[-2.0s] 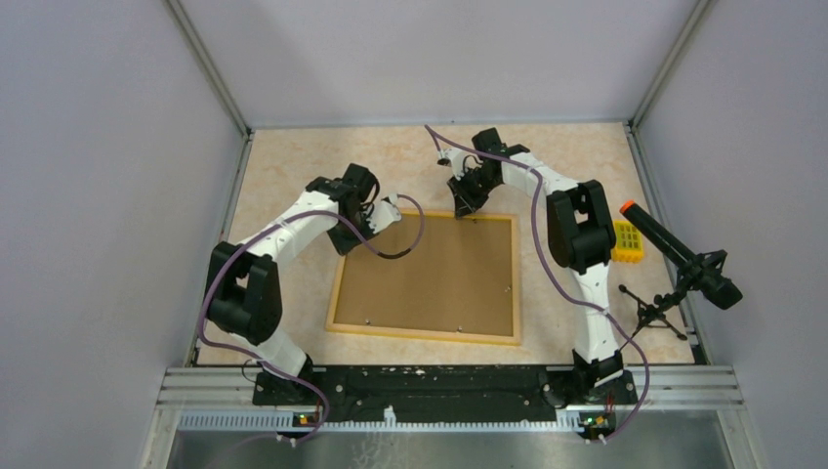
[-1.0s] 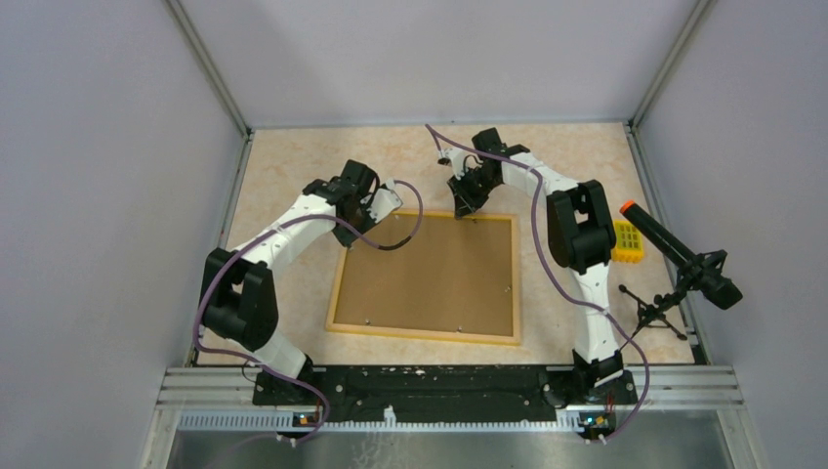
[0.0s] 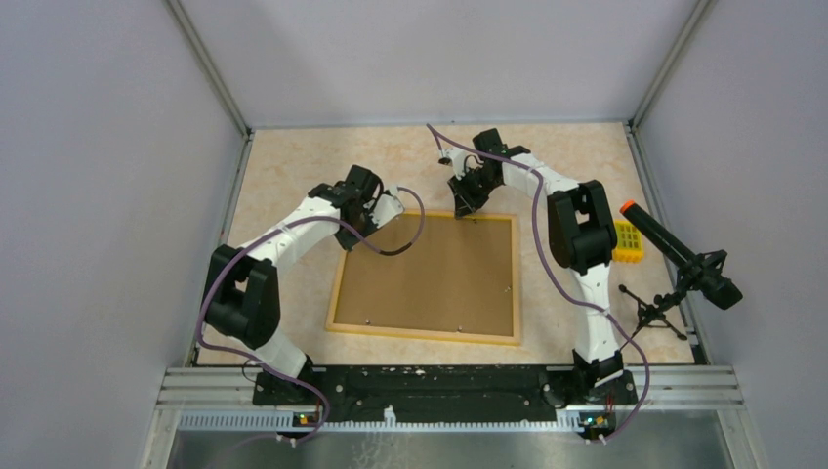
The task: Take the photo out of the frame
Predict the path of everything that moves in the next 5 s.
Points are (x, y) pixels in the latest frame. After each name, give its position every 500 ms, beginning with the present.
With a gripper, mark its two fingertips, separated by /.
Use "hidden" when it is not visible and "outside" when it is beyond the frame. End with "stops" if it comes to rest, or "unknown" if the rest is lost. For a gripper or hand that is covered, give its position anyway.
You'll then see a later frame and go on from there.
wooden picture frame: (428, 273) (428, 273) (428, 273) (428, 273) (424, 272) (434, 239) (437, 245) (431, 247) stops
robot's left gripper: (346, 241)/(349, 246) (353, 248)/(355, 253) (368, 247)/(370, 251) (367, 249)/(370, 254) (359, 259)/(362, 263) (345, 243)/(348, 246) (341, 213)/(345, 216) (349, 213)/(352, 217) (346, 210)/(350, 214) (347, 210)/(351, 214) (346, 202)/(350, 205)
robot's right gripper: (459, 215)/(461, 213) (459, 215)/(461, 213) (457, 217)/(466, 208) (431, 214)/(442, 201) (424, 212)/(426, 210) (474, 193)/(475, 193) (485, 204)/(486, 204) (482, 212)/(484, 212) stops

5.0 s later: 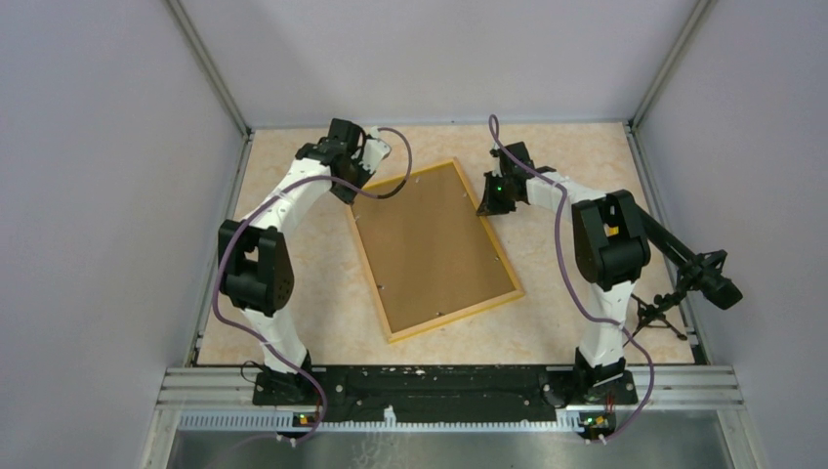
wooden picture frame: (430, 247) (430, 247) (430, 247) (430, 247) (430, 247) (430, 247) (430, 247) (430, 247) (431, 254) (444, 269) (444, 271)
orange-handled screwdriver: (352, 203) (352, 210) (352, 217) (355, 224) (358, 223) (349, 210) (347, 210) (348, 212) (348, 214) stops
robot's left gripper: (347, 197)/(351, 200) (348, 208)/(351, 211) (346, 215)/(350, 219) (354, 226)/(357, 229) (363, 227)/(366, 230) (346, 209)/(350, 211) (343, 212)/(346, 214) (342, 217)/(346, 219) stops
robot's right gripper: (481, 214)/(482, 214) (481, 214)/(482, 214) (481, 214)/(482, 214) (481, 214)/(482, 214) (478, 217)/(489, 218) (459, 189)/(483, 176) (442, 177)/(459, 160) (432, 179)/(445, 157) (446, 179)/(451, 166) (479, 201)/(485, 186) (462, 199)/(465, 189)

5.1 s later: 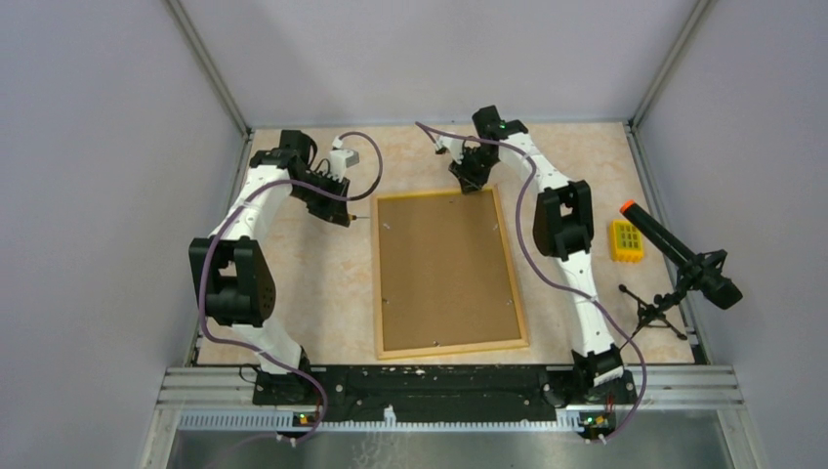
wooden picture frame: (444, 271) (428, 243) (427, 229) stops
orange-handled screwdriver: (352, 218) (350, 212) (353, 212) (350, 216) (348, 219) (348, 220) (349, 218) (346, 216) (346, 222) (353, 213) (370, 205)
robot's left gripper: (345, 222)/(348, 224) (342, 217)/(345, 219) (346, 215)/(349, 218) (340, 226)/(344, 228) (343, 223)/(347, 225) (344, 224)/(348, 226) (347, 218)/(350, 221) (341, 216)/(344, 219) (348, 226)/(350, 230) (361, 206)/(364, 209) (387, 208)/(389, 210)
robot's right gripper: (464, 194)/(466, 189) (488, 180)/(489, 179) (498, 186)/(499, 185) (498, 188)/(499, 187) (498, 188)/(499, 187) (498, 188)/(499, 187) (498, 188)/(499, 187) (498, 188)/(499, 187) (498, 188)/(499, 187) (492, 198)/(504, 186) (476, 203)/(489, 175)

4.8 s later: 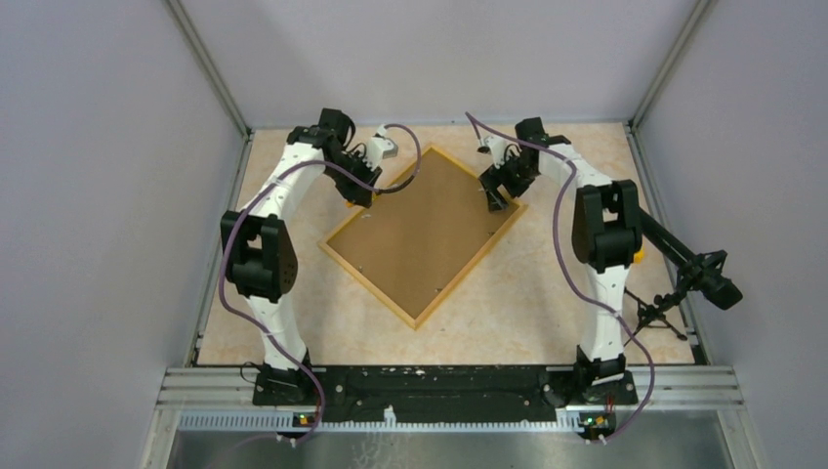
orange-handled screwdriver: (358, 202) (383, 208) (392, 215) (392, 214) (394, 184) (395, 181) (394, 183) (392, 185) (375, 188) (357, 196) (348, 204)
robot's left gripper: (368, 203)/(371, 206) (394, 215)/(396, 216) (402, 221)/(403, 222) (397, 215)/(406, 219) (350, 172)/(362, 175) (386, 176)/(397, 179) (392, 182)/(399, 182) (398, 186)/(399, 186) (384, 185)/(386, 185) (355, 192)/(358, 193) (345, 202)/(348, 204)
robot's right gripper: (489, 210)/(506, 193) (451, 214)/(457, 180) (430, 222)/(429, 197) (422, 210)/(422, 210) (417, 191)/(417, 190) (413, 187)/(413, 186) (412, 190)/(412, 189) (411, 191)/(411, 191) (416, 201)/(427, 173) (455, 168)/(473, 159) (463, 174)/(480, 167)

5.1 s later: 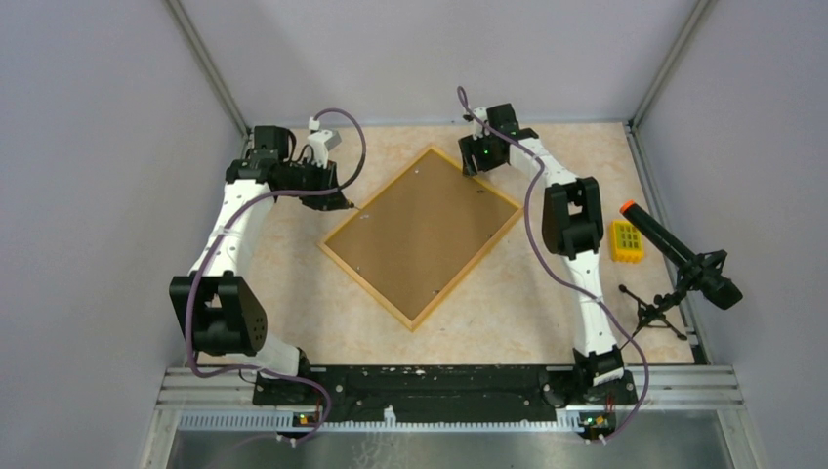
orange-handled screwdriver: (347, 205) (337, 213) (348, 216) (349, 211) (348, 207) (350, 210) (352, 212) (353, 214) (361, 219) (372, 226) (363, 227)
robot's left gripper: (344, 203)/(348, 205) (334, 212)/(338, 213) (338, 220)/(342, 223) (347, 210)/(350, 213) (346, 202)/(349, 205) (348, 208)/(352, 211) (353, 215)/(356, 218) (355, 212)/(359, 215) (360, 208)/(364, 211) (380, 211)/(383, 214) (370, 226)/(373, 229)
robot's right gripper: (463, 174)/(479, 168) (483, 176)/(484, 175) (512, 201)/(513, 201) (511, 212)/(513, 212) (511, 212)/(512, 213) (511, 212)/(512, 213) (511, 212)/(512, 213) (511, 212)/(512, 213) (511, 212)/(512, 213) (510, 213)/(511, 213) (498, 230)/(511, 231)

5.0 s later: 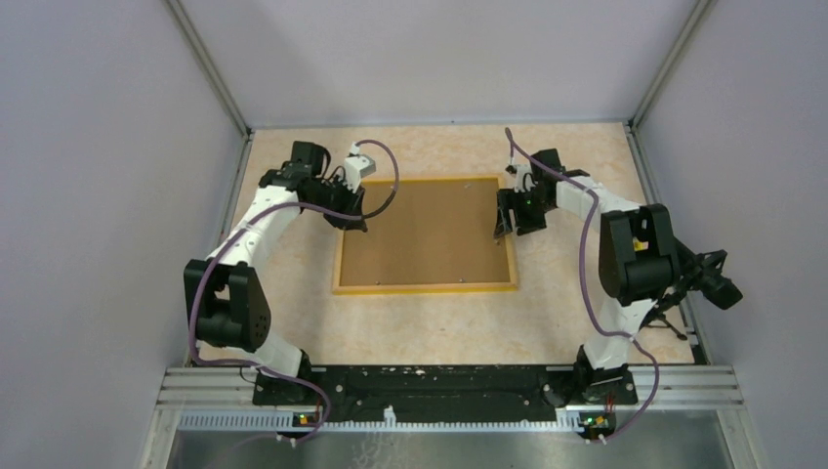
wooden picture frame: (424, 234) (424, 234) (424, 234) (424, 236) (428, 241) (452, 221) (435, 244) (421, 247) stops
orange-handled screwdriver: (361, 227) (355, 220) (351, 220) (349, 223) (350, 223) (352, 226) (352, 222) (349, 207) (348, 202) stops
robot's left gripper: (363, 224)/(366, 226) (355, 217)/(358, 219) (349, 217)/(353, 219) (348, 218)/(351, 220) (347, 218)/(351, 220) (347, 220)/(351, 222) (348, 216)/(351, 218) (347, 202)/(351, 205) (344, 192)/(348, 195) (349, 194)/(353, 196) (350, 196)/(354, 199)
robot's right gripper: (496, 235)/(517, 233) (462, 174)/(483, 158) (438, 190)/(455, 170) (440, 191)/(452, 176) (463, 188)/(466, 186) (514, 200)/(519, 199) (493, 245)/(509, 247) (478, 254)/(490, 254) (476, 251)/(494, 250) stops

